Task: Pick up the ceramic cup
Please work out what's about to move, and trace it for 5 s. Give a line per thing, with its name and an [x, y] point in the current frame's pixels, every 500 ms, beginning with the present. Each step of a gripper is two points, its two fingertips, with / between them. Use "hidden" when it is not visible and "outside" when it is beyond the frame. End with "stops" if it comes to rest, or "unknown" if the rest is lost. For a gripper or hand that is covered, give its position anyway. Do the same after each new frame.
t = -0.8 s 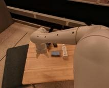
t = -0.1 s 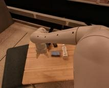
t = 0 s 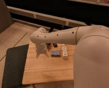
robot's right gripper: [38, 58]/[49, 57] [38, 58]/[49, 57] [39, 54]/[49, 52] [44, 43]/[53, 40] [49, 39]/[59, 37] [49, 40]/[59, 39] [60, 33]/[69, 33] [65, 30]/[75, 30] [65, 30]/[74, 30] [65, 31]/[74, 31] [67, 30]/[76, 30]

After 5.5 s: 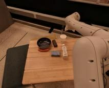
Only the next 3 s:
robot's right gripper: [65, 31]/[73, 31] [64, 33]/[72, 33] [64, 35]/[72, 36] [63, 38]/[71, 38] [64, 40]/[70, 40] [67, 38]/[67, 38] [65, 36]/[66, 36]

